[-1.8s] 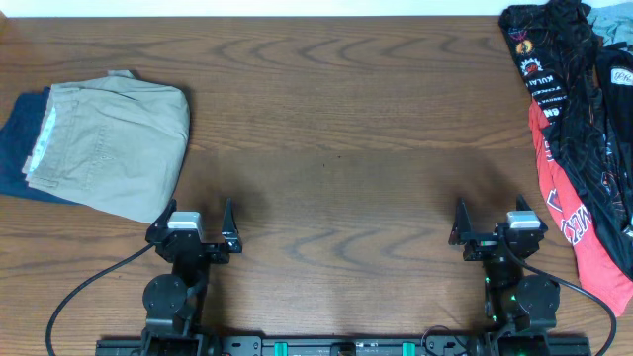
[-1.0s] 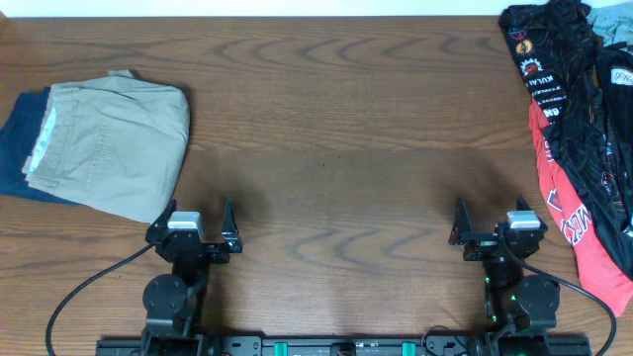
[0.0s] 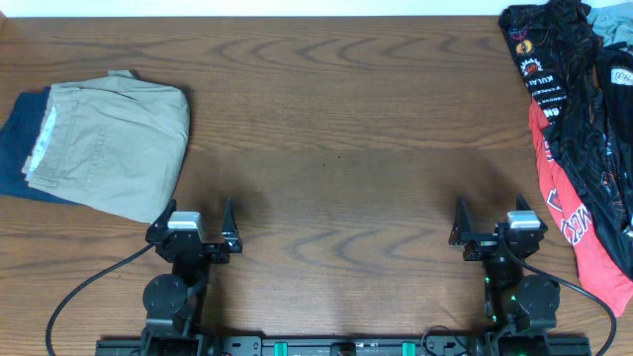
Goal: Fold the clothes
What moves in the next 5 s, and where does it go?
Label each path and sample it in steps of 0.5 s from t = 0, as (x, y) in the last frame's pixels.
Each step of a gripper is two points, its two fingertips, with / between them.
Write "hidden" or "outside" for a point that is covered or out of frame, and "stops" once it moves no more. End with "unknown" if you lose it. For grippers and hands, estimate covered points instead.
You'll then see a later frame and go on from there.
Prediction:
robot's left gripper: (180, 194)/(234, 198) (180, 194)/(234, 198) (180, 194)/(234, 198) (180, 194)/(234, 198) (180, 194)/(234, 198) (180, 194)/(234, 198) (187, 201)/(238, 205) (184, 200)/(238, 203) (186, 188)/(240, 189) (191, 190)/(243, 190) (192, 187)/(244, 186)
robot's right gripper: (462, 200)/(516, 198) (462, 200)/(516, 198) (462, 200)/(516, 198) (462, 200)/(516, 198) (462, 200)/(516, 198) (462, 199)/(517, 197) (460, 201)/(512, 200) (462, 193)/(516, 193) (457, 151)/(509, 151) (518, 107)/(566, 123) (557, 136)/(591, 153)

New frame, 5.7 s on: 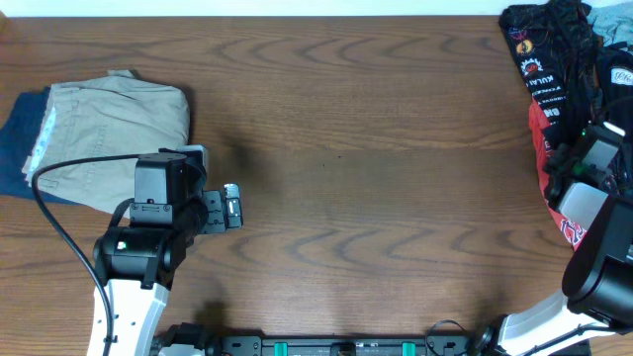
black printed jersey: (586, 124) (585, 119) (536, 120) (495, 143) (485, 150) (482, 153) (479, 156) (459, 151) (411, 137) (354, 132) (348, 130)
robot's left gripper: (192, 187)/(244, 186) (192, 187)/(244, 186) (192, 186)/(244, 186) (193, 187)/(245, 185) (199, 195)/(246, 178) (271, 210)/(313, 200) (353, 228)/(394, 226) (382, 221)/(383, 221) (268, 113)/(270, 113) (247, 151)/(290, 137) (317, 171)/(359, 169)
robot's right gripper: (582, 159)/(582, 159) (579, 113)/(579, 113) (440, 165)/(440, 165) (365, 178)/(371, 176) (382, 191)/(426, 185) (438, 204)/(485, 212) (452, 211)/(500, 223) stops

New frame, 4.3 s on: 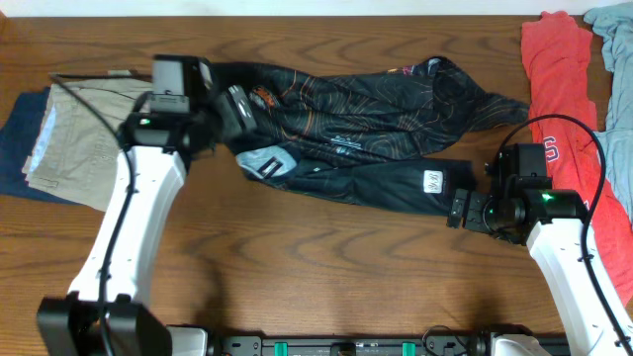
black printed jersey: (356, 133) (351, 131) (346, 130) (346, 130) (346, 130) (346, 130) (343, 133) (335, 139) (327, 145) (322, 148) (322, 148)
robot's left gripper: (216, 116)/(260, 99) (299, 166)/(342, 161) (319, 168)/(361, 167) (281, 151)/(322, 143) (296, 160)/(330, 156) (308, 161)/(316, 160) (279, 187)/(281, 187) (200, 204)/(238, 192) (255, 194)/(294, 182) (295, 221)/(333, 203) (303, 222)/(329, 208)

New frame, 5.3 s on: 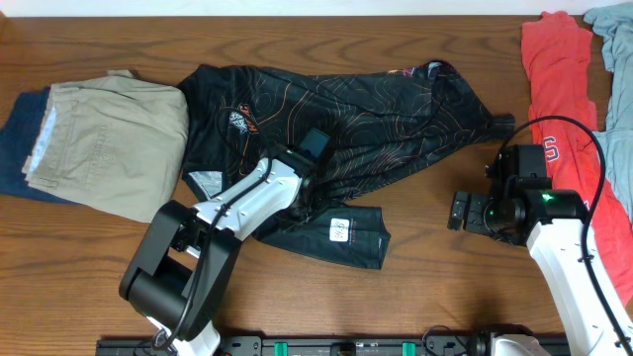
black printed jersey: (322, 148) (322, 148) (322, 148) (322, 148) (318, 154) (312, 162) (308, 172) (308, 172) (320, 186) (325, 189) (326, 190)
robot's left gripper: (307, 220)/(325, 210) (304, 216)/(330, 199) (304, 217)/(325, 203) (306, 221)/(309, 219) (281, 248)/(282, 247) (258, 260)/(259, 259) (245, 278)/(247, 277) (252, 267)/(253, 267) (254, 259)/(255, 259) (258, 270)/(273, 263) (267, 267)/(295, 252)
robot's right gripper: (454, 216)/(502, 228) (454, 215)/(502, 227) (454, 215)/(502, 227) (454, 216)/(502, 228) (454, 217)/(502, 229) (455, 193)/(501, 208) (457, 169)/(494, 186) (470, 170)/(470, 170) (529, 194)/(529, 194) (538, 204)/(538, 204) (538, 204)/(538, 204)

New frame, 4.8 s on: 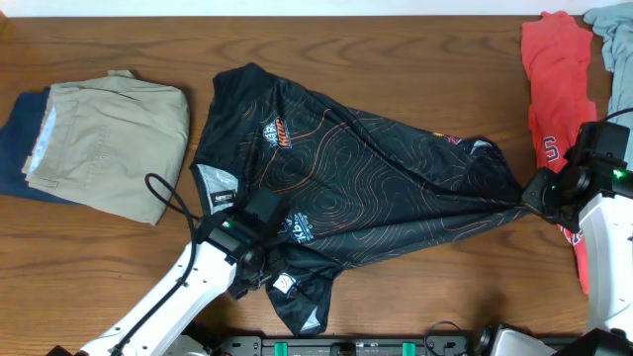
black printed jersey: (326, 190) (326, 190) (326, 189) (335, 167) (352, 176) (368, 189) (391, 169) (392, 80) (436, 66) (453, 78) (457, 85)
robot's left gripper: (259, 278)/(287, 263) (268, 271)/(296, 256) (284, 252)/(285, 252) (255, 183)/(256, 182) (201, 134)/(203, 134) (178, 123)/(180, 124) (253, 64)/(254, 64) outside outside (269, 50)/(288, 49) (335, 92)/(363, 95)
robot's right gripper: (538, 204)/(538, 204) (538, 204)/(538, 204) (537, 206)/(537, 206) (549, 200)/(549, 200) (615, 146)/(615, 146) outside (615, 91)/(615, 91) outside outside (575, 104)/(575, 104) (576, 131)/(576, 131)

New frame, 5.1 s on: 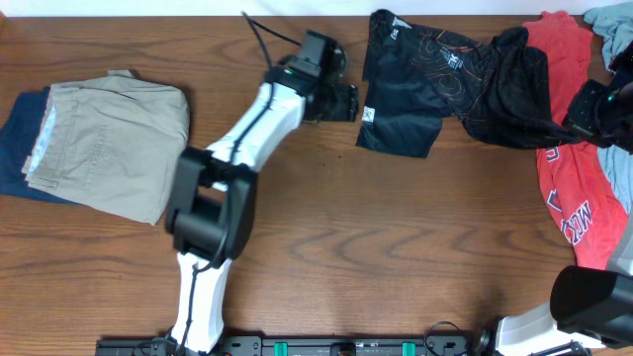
black printed jersey: (457, 86) (456, 87) (456, 88) (435, 101) (405, 130) (396, 152) (396, 152) (398, 146) (405, 131) (405, 138) (400, 161)
robot's left gripper: (343, 99)/(370, 102) (385, 105)/(411, 112) (395, 119)/(397, 120) (330, 117)/(331, 117) (291, 182)/(292, 182) (277, 187)/(324, 188) (280, 191)/(324, 191) (331, 196)/(334, 196) (290, 146)/(291, 146) (236, 100)/(237, 100) (162, 103)/(164, 104)
robot's right gripper: (575, 133)/(575, 133) (557, 134)/(557, 134) (561, 135)/(561, 135) (578, 138)/(578, 138) (560, 172)/(560, 172) (560, 171)/(560, 171) (560, 171)/(560, 171) (560, 170)/(560, 170) (553, 153)/(553, 153) (569, 106)/(569, 106) outside

